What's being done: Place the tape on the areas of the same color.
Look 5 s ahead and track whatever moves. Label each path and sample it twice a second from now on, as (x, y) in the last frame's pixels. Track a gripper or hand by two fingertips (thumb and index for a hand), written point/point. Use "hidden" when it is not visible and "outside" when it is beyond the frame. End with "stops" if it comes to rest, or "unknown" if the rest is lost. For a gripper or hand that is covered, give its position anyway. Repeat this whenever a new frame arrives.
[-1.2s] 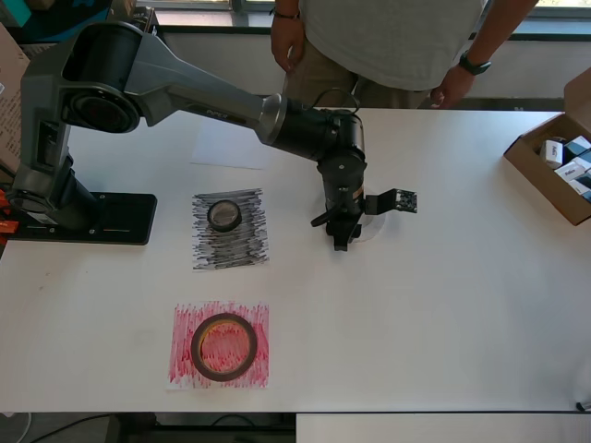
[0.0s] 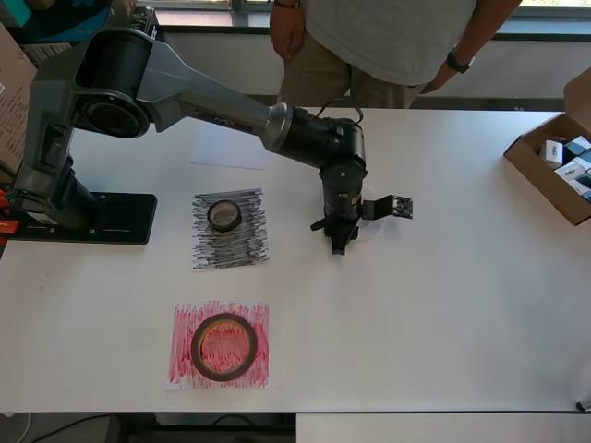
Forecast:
white tape roll: (356, 214) (346, 210) (353, 188) (328, 143) (295, 104) (262, 113) (241, 115) (235, 121) (232, 125) stops
robot's right gripper: (344, 225)/(344, 236) (344, 227)/(344, 234) (350, 209)/(350, 217) (348, 154)/(350, 161) (298, 113)/(301, 118) (280, 124)/(285, 128) (256, 120)/(262, 123) (251, 127)/(258, 129) (252, 128)/(259, 130) (253, 132)/(259, 134) (252, 133)/(259, 135)

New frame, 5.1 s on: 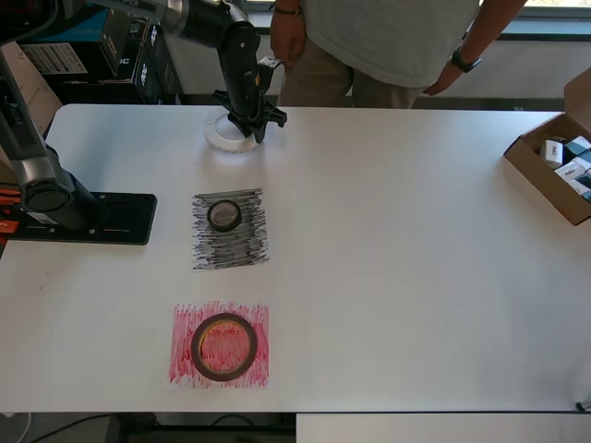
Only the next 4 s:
human hand on the left: (291, 62)/(287, 67) (291, 62)/(287, 67) (291, 62)/(287, 68) (291, 62)/(288, 69) (292, 63)/(288, 69) (292, 63)/(288, 69) (292, 65)/(288, 71) (290, 73)/(286, 79) (278, 86)/(275, 93)
robot's right gripper: (252, 133)/(259, 135) (251, 133)/(260, 136) (262, 118)/(272, 121) (287, 70)/(291, 71) (219, 62)/(219, 62) (130, 67)/(130, 67) (125, 101)/(125, 101) (154, 131)/(154, 131) (160, 141)/(160, 141)

